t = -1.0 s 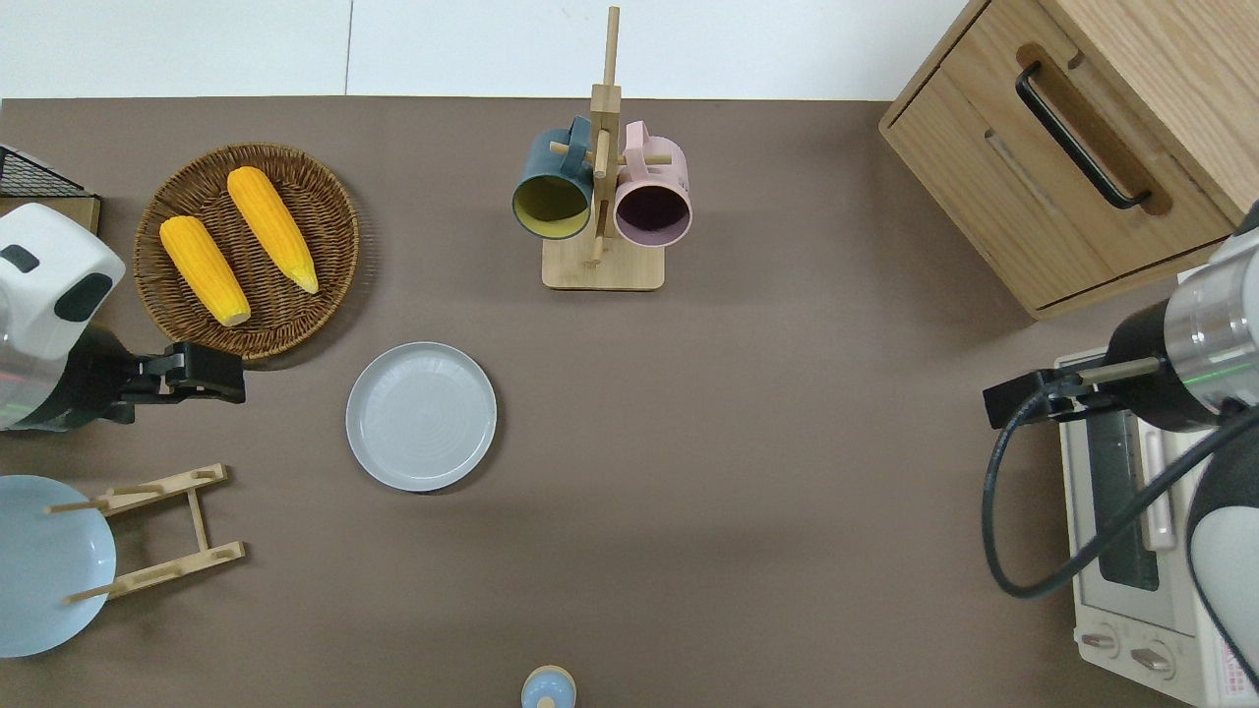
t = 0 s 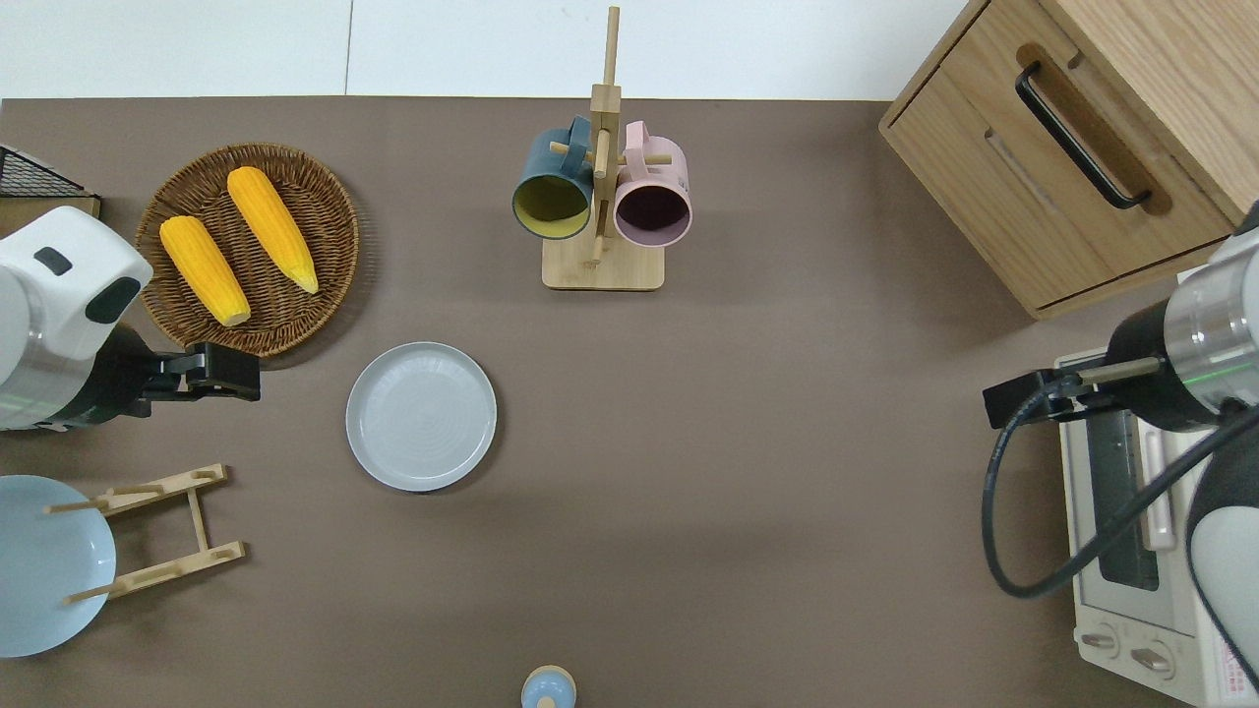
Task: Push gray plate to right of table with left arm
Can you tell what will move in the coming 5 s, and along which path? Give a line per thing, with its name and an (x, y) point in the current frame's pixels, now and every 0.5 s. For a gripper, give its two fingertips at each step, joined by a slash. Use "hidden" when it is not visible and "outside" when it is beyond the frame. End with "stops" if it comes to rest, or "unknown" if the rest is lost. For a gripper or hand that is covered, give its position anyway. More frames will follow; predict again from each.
gray plate: (421, 415) (421, 415) (421, 415) (421, 415) (421, 415) (423, 415) (433, 411) (510, 409) (562, 406) (629, 410) (705, 423)
left gripper: (258, 362)/(258, 393) (309, 344)/(307, 371) (336, 342)/(333, 368) (358, 367)/(355, 390) (379, 392)/(377, 412) (376, 395)/(374, 413) (390, 395)/(386, 413) (474, 397)/(474, 413) (532, 396)/(534, 412) (606, 402)/(607, 418) (683, 415)/(683, 431)

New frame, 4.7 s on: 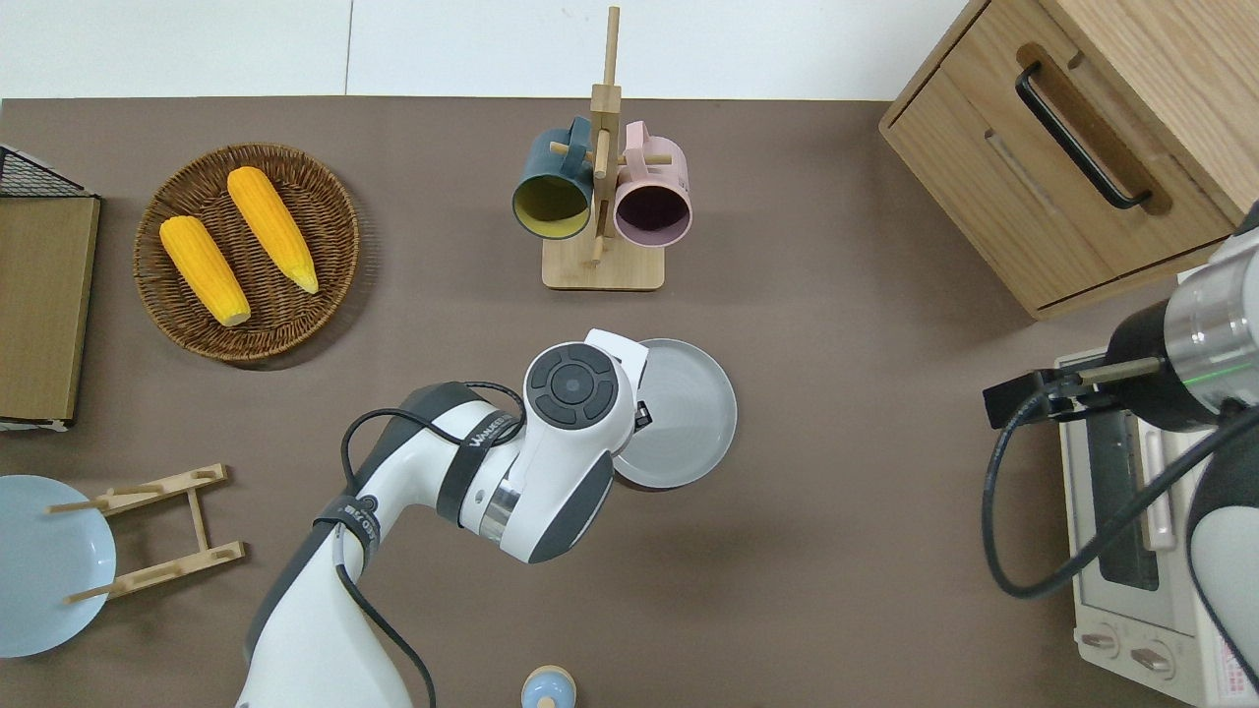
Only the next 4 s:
gray plate: (665, 413) (740, 431) (786, 442) stops
left gripper: (645, 407)/(645, 423) (717, 422)/(715, 438) (761, 431)/(759, 446) (764, 430)/(762, 445) (771, 422)/(768, 439) (751, 407)/(746, 428) (630, 394)/(625, 420) (439, 385)/(437, 416) (248, 375)/(248, 412)

